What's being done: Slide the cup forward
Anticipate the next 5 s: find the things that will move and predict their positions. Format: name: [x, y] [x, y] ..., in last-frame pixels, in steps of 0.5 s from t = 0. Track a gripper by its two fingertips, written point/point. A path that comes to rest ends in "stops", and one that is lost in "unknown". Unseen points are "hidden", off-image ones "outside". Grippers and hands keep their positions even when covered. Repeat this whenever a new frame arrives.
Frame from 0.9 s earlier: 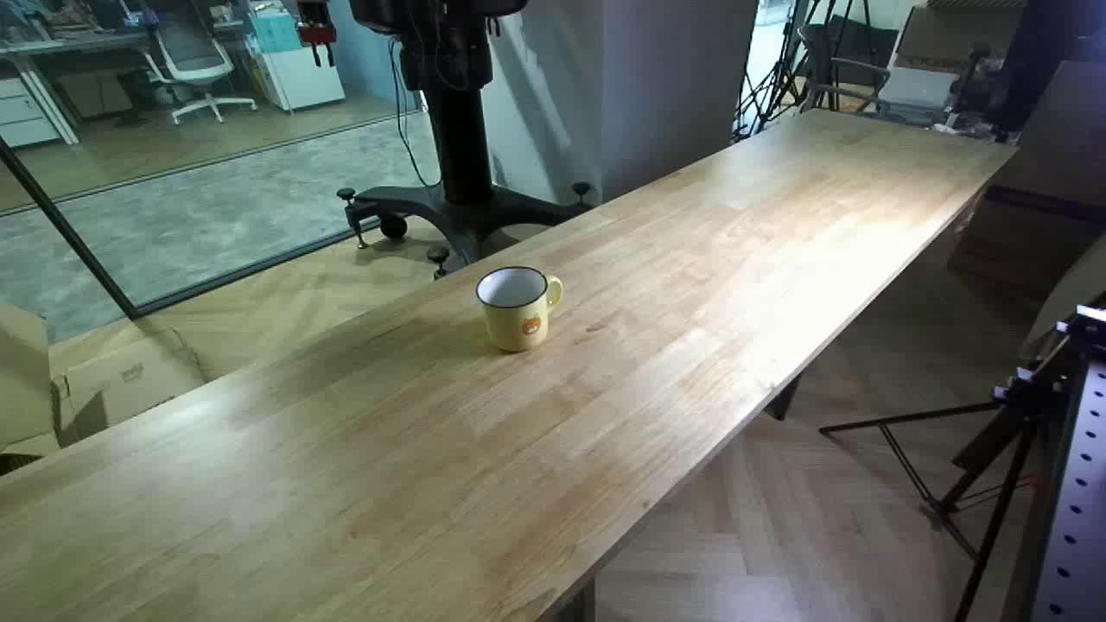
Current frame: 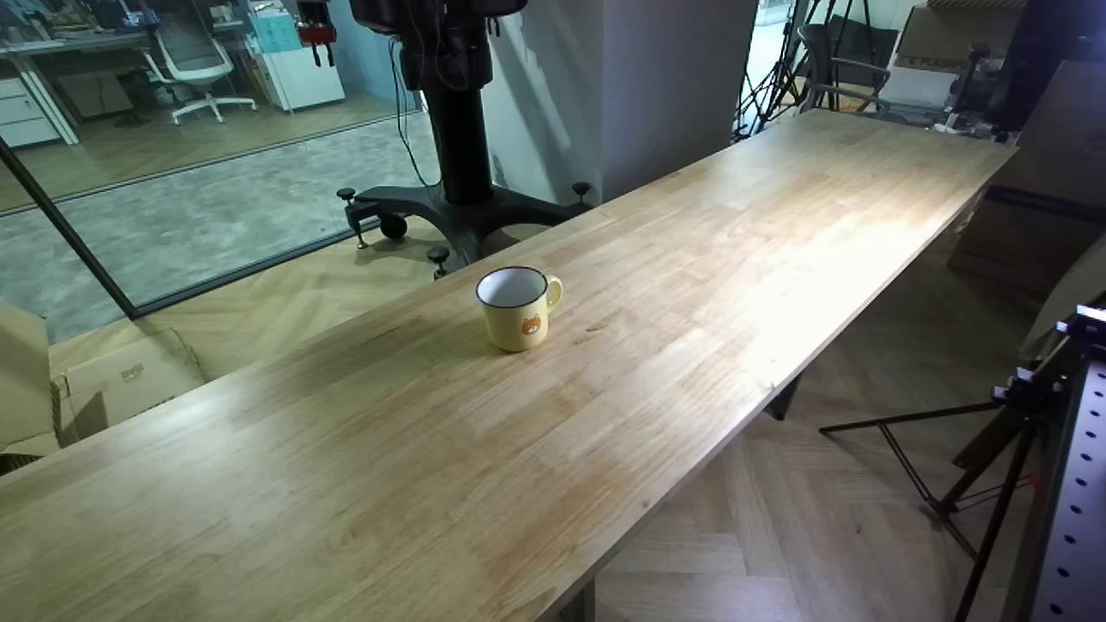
gripper: outside outside outside [689, 104]/[635, 136] [661, 132]/[610, 166] [607, 181]/[567, 219] [575, 221]/[546, 259] [570, 238]/[545, 276] [549, 241]/[528, 278] [547, 227]/[527, 262] [548, 242]/[530, 278]

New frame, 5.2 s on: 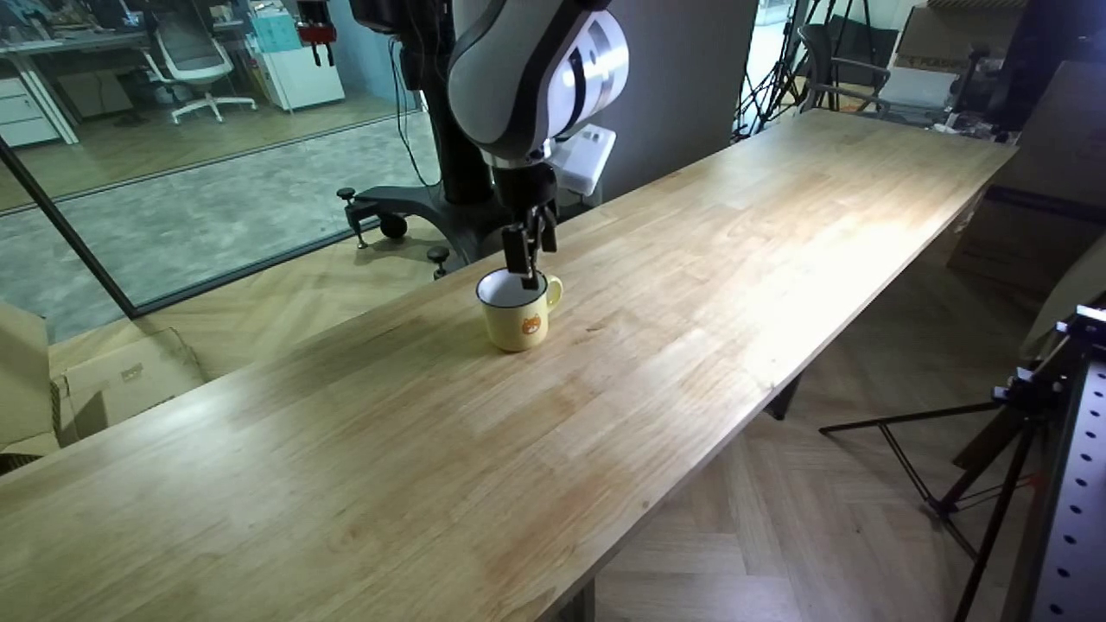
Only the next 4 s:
yellow enamel mug: [517, 309] [518, 312] [513, 320] [513, 320] [552, 346] [601, 379] [645, 409] [657, 413] [657, 413]
gripper: [549, 251]/[532, 286] [540, 273]/[533, 292] [522, 295]/[521, 299] [522, 295]/[520, 299] [542, 303]/[540, 308] [604, 346]/[600, 352] [667, 378]/[663, 384] [699, 348]/[677, 380] [695, 291]/[657, 341]

